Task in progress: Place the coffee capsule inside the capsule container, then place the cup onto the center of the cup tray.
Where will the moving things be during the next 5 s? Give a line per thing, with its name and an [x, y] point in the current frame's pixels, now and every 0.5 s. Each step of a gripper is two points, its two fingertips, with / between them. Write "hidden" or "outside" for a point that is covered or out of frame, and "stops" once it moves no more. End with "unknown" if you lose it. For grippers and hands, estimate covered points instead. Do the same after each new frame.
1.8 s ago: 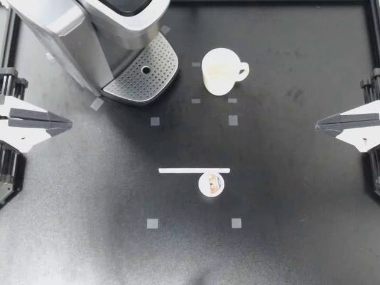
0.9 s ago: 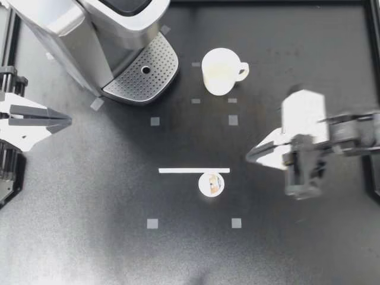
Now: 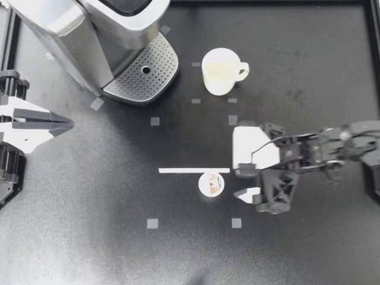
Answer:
white coffee capsule: [211, 184] [211, 184] [211, 184] [211, 184] [211, 184] [211, 184] [215, 178] [220, 171] [224, 165] [228, 164] [229, 164]
robot's left gripper: [65, 122]/[65, 127] [65, 122]/[65, 126] [66, 123]/[65, 127] [65, 122]/[65, 127] [65, 122]/[65, 127] [67, 123]/[67, 128] [119, 110]/[120, 114] [127, 87]/[128, 91] [142, 59]/[143, 62] [140, 53]/[141, 55] [139, 39]/[139, 41]
robot's right gripper: [239, 199]/[239, 154] [224, 204]/[223, 160] [217, 205]/[216, 160] [213, 205]/[211, 161] [212, 205]/[210, 163] [209, 198]/[208, 169] [209, 187]/[210, 156] [218, 180]/[220, 149] [230, 178]/[232, 148] [234, 178]/[236, 148] [234, 177]/[235, 148]

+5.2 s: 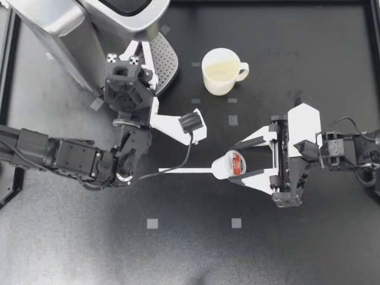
white coffee capsule: [229, 164] [227, 164] [224, 163] [219, 156] [209, 141] [199, 125] [186, 36] [179, 7] [162, 8] [152, 9] [148, 12]
silver coffee machine lid: [126, 11] [124, 8] [121, 5] [117, 3] [111, 2] [104, 1] stops
robot's left gripper: [139, 33]/[140, 35] [133, 24]/[134, 26] outside outside outside outside outside outside outside outside outside
robot's right gripper: [234, 178]/[235, 148] [234, 177]/[235, 148] [229, 176]/[230, 146] [228, 174]/[229, 143] [227, 174]/[228, 144] [210, 146]/[212, 112] [191, 51]/[202, 12] [180, 21]/outside [162, 19]/outside [153, 23]/outside [145, 27]/outside

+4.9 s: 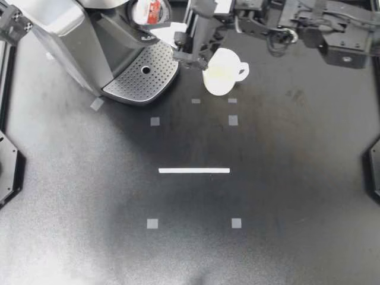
white coffee capsule: [148, 12] [147, 13] [146, 13] [146, 13] [146, 13] [142, 11] [137, 7] hidden hidden hidden hidden
silver coffee machine lid: [104, 1] [104, 1] [104, 1] [104, 1] [104, 1] [107, 2] [115, 5] [120, 7] [123, 8] [125, 10] [126, 11]
robot's left gripper: outside outside outside outside outside outside outside outside outside [134, 2]/[136, 5] outside
robot's right gripper: [147, 26]/outside [142, 33]/outside [155, 28]/outside [200, 30]/outside [225, 34]/[236, 3] [236, 33]/[247, 1] [237, 33]/[248, 2] [237, 37]/[247, 6] [239, 43]/[248, 12] [242, 45]/[251, 15] [242, 61]/[250, 30]

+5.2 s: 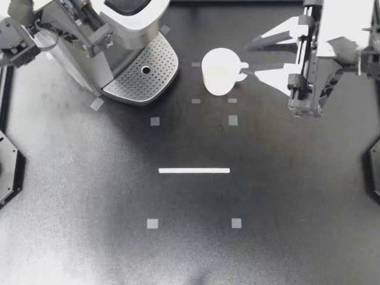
cream cup with handle: [222, 71] [222, 71] [222, 71] [222, 71] [222, 71] [222, 71] [222, 71] [221, 71] [207, 71] [184, 68] [160, 63]
robot's left gripper: outside [105, 38]/[107, 42] [106, 87]/[107, 92] [91, 87]/[92, 92] [89, 92]/[90, 96] [89, 92]/[90, 97] [89, 91]/[90, 96] [89, 92]/[90, 96] [87, 92]/[88, 97] [82, 93]/[83, 97] [80, 92]/[81, 97]
robot's right gripper: [247, 71]/[254, 40] [266, 64]/[270, 34] [264, 71]/[267, 35] [253, 74]/[254, 44] [247, 77]/[249, 49] [244, 84]/[246, 57] [241, 82]/[242, 59] [242, 73]/[242, 67] [236, 68]/[237, 63] [199, 70]/[199, 65] [179, 63]/[180, 58]

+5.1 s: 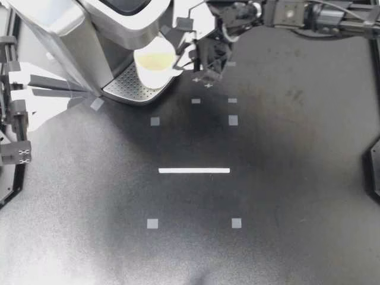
cream cup with handle: [156, 62] [149, 59] [148, 58] stops
robot's left gripper: [79, 92]/[80, 96] [79, 92]/[79, 97] [79, 92]/[80, 97] [79, 92]/[80, 97] [80, 49]/[82, 53] outside outside outside outside outside outside
robot's right gripper: [177, 64]/[177, 59] [170, 61]/[170, 56] [170, 58]/[170, 52] [169, 67]/[171, 42] [200, 67]/[204, 41] [211, 83]/[213, 73] [217, 99]/[218, 89] [220, 97]/[221, 89] stops

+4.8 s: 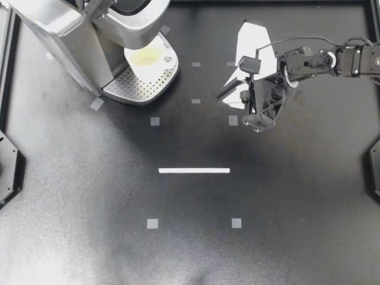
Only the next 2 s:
robot's right gripper: [220, 101]/[221, 93] [220, 99]/[221, 91] [220, 99]/[221, 91] [220, 99]/[221, 91] [221, 94]/[222, 86]

